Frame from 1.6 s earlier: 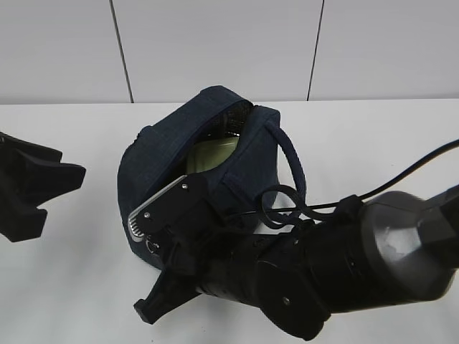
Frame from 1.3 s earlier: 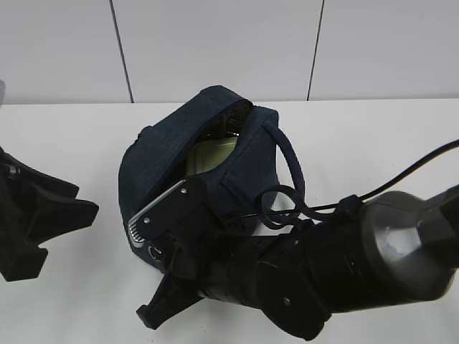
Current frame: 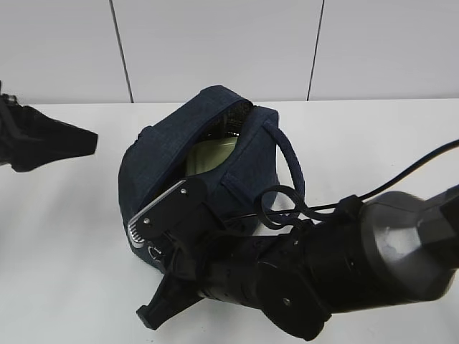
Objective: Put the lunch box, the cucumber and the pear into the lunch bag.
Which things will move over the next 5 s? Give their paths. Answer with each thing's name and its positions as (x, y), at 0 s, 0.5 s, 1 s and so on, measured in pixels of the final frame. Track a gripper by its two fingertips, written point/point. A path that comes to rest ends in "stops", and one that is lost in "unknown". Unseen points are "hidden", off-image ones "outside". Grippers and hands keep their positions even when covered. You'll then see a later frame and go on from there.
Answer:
robot's left gripper: (89, 142)/(100, 146) (104, 171)/(112, 174) (111, 178)/(118, 182) (128, 176)/(135, 179) (137, 182)/(138, 182) (137, 180)/(137, 180) stops
robot's right gripper: (160, 266)/(160, 266) (161, 268)/(161, 268) (161, 268)/(161, 268) (161, 268)/(161, 268) (155, 250)/(155, 250) (145, 224)/(145, 224) (132, 182)/(132, 182) (164, 145)/(164, 145) (165, 120)/(165, 120) (223, 86)/(223, 86) (261, 77)/(261, 77)

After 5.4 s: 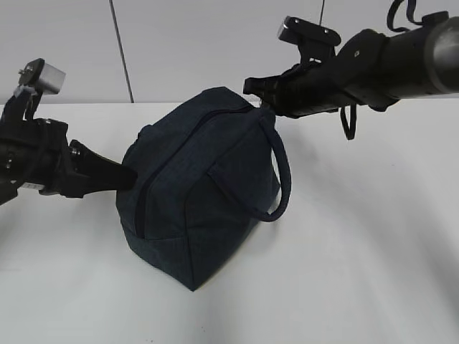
robot's left gripper: (137, 181)/(137, 181) (136, 181)/(136, 181) (126, 170)/(138, 176) (33, 158)/(54, 164) outside outside outside stops
robot's right gripper: (267, 106)/(267, 106) (264, 130)/(265, 131) (246, 81)/(277, 84) (254, 122)/(276, 119) (334, 149)/(363, 143) (453, 215)/outside outside stops

